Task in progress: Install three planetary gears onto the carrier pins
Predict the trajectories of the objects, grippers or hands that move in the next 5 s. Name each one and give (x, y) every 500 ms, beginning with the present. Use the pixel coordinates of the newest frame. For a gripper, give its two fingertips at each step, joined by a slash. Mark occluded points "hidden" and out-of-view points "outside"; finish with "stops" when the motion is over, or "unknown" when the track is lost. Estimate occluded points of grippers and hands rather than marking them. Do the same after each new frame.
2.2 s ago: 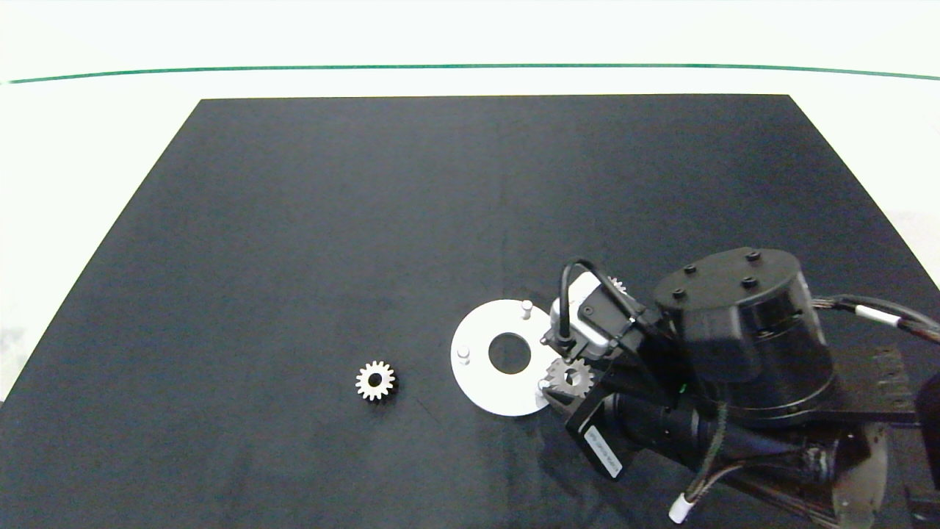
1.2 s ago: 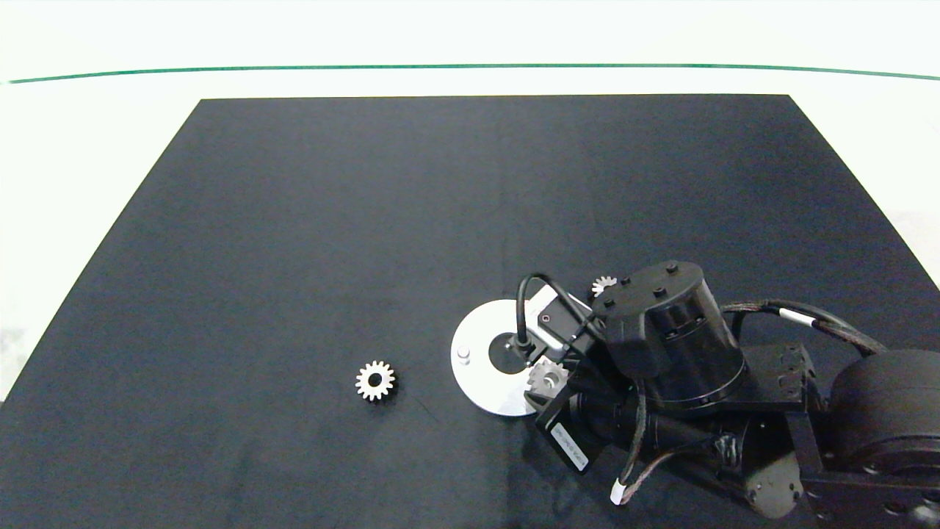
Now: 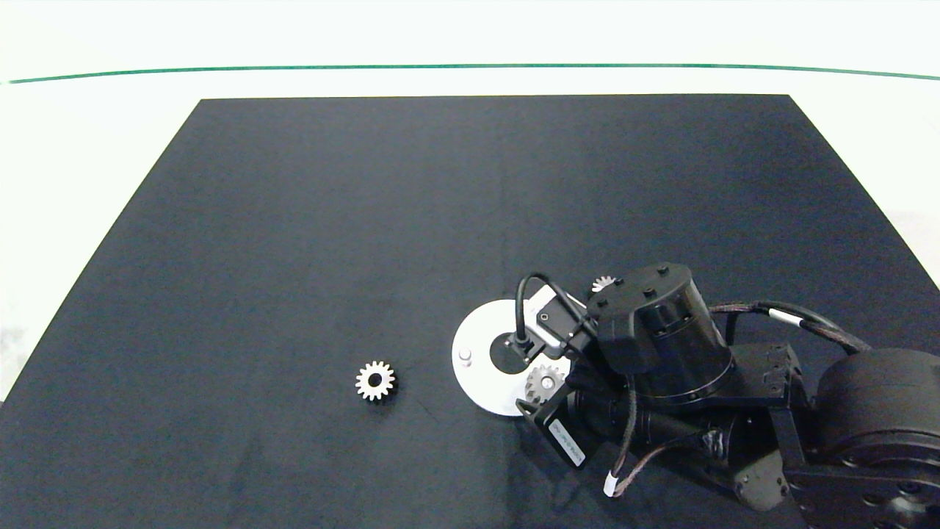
robot's right gripper: (512, 408)/(572, 343) (595, 334)/(668, 283) (627, 319)/(698, 283) (592, 309)/(658, 275) (578, 306)/(639, 275) (577, 299)/(628, 275) (581, 296)/(622, 276) (586, 295)/(617, 280) (591, 293)/(613, 283) (596, 295)/(608, 289) (602, 300)/(609, 297)

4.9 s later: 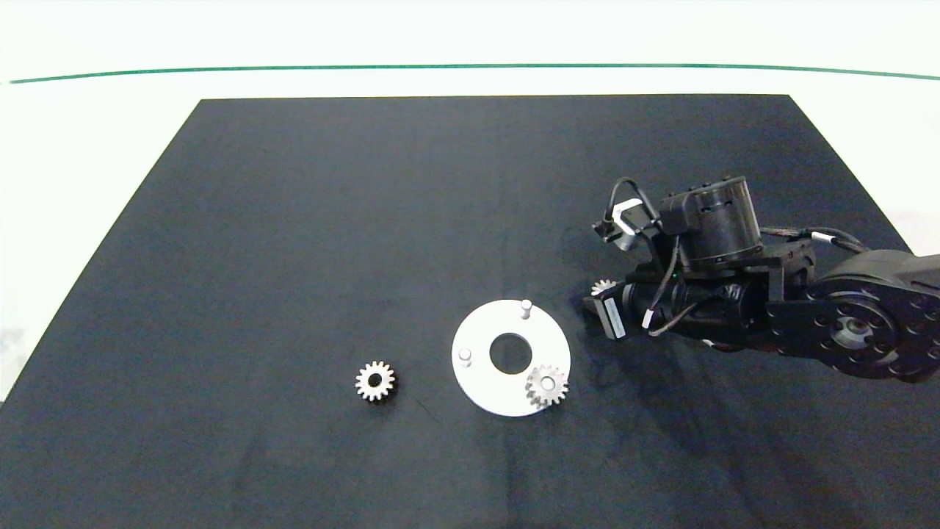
small silver gear: (607, 295) (602, 290) (571, 292) (547, 294) (536, 300) (531, 299) (529, 298) (532, 300) stops
robot's right gripper: (599, 295)/(606, 292) (598, 294)/(605, 290) (562, 291)/(570, 284) (538, 292)/(546, 286) (530, 299)/(537, 294) (524, 295)/(531, 291) (522, 297)/(529, 292) (499, 313)/(558, 276) (496, 314)/(561, 273) (559, 286)/(637, 244) (899, 355)/outside

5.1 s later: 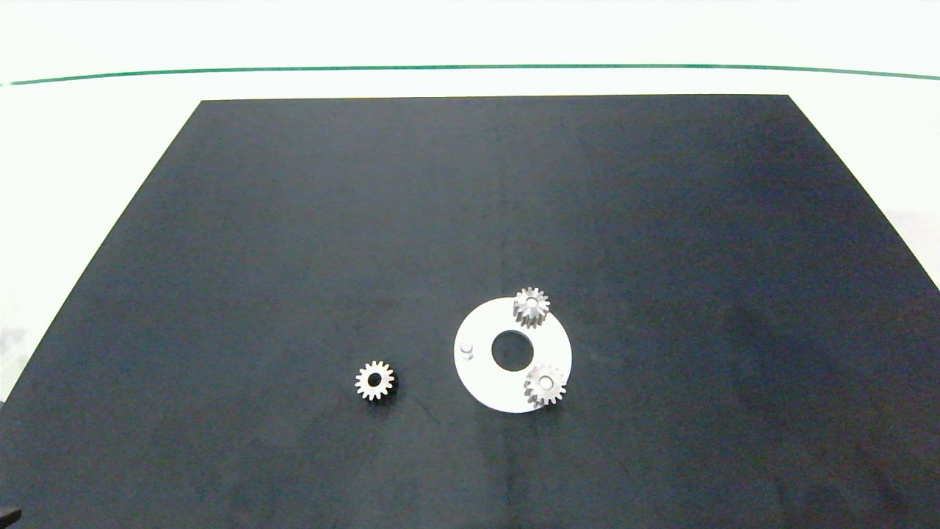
robot's left gripper: (3, 522)/outside (168, 441)/(240, 528) (262, 406)/(323, 482) (302, 364)/(362, 433) (328, 357)/(383, 421) (342, 352)/(390, 406) (350, 361)/(389, 406) (356, 363)/(386, 398) (361, 369)/(384, 395) (366, 374)/(380, 390) (369, 379)/(375, 387)

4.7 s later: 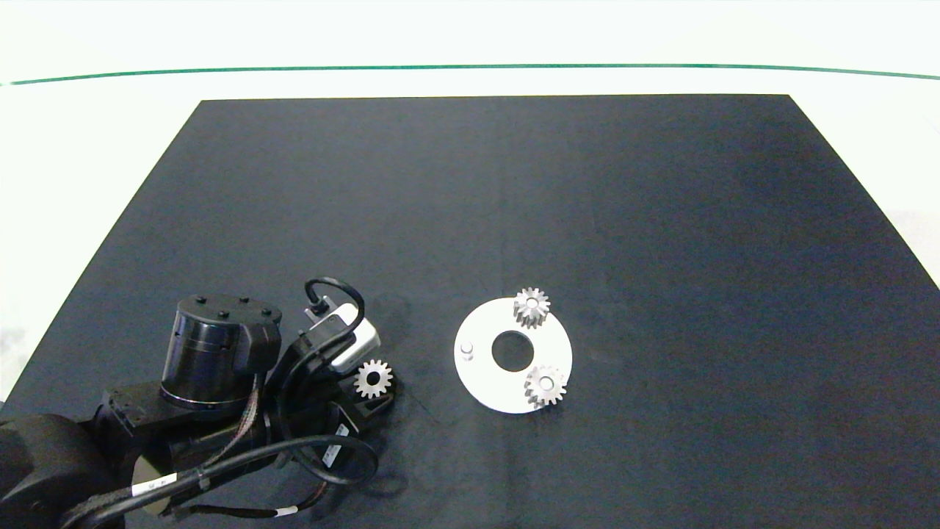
small silver gear: (373, 379) (373, 381) (388, 371) (417, 359) (440, 349) (454, 350) (462, 352) (469, 348) stops
robot's left gripper: (367, 376)/(378, 389) (370, 381)/(374, 386) (382, 374)/(385, 378) (415, 361)/(418, 366) (434, 344)/(438, 348) (450, 346)/(453, 350) (460, 349)/(463, 353) stops

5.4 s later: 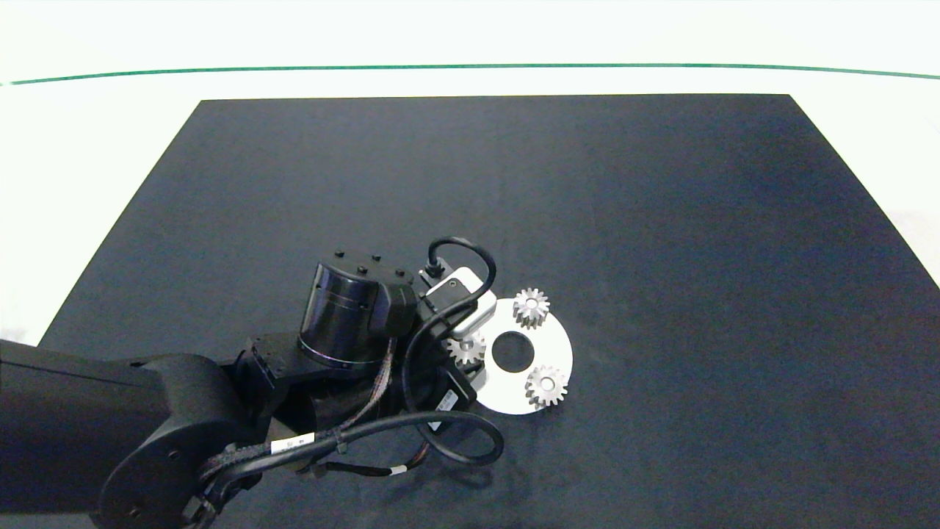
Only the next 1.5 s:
robot's left gripper: (437, 316)/(492, 383) (438, 318)/(493, 384) (372, 271)/(434, 330) outside/(122, 252)

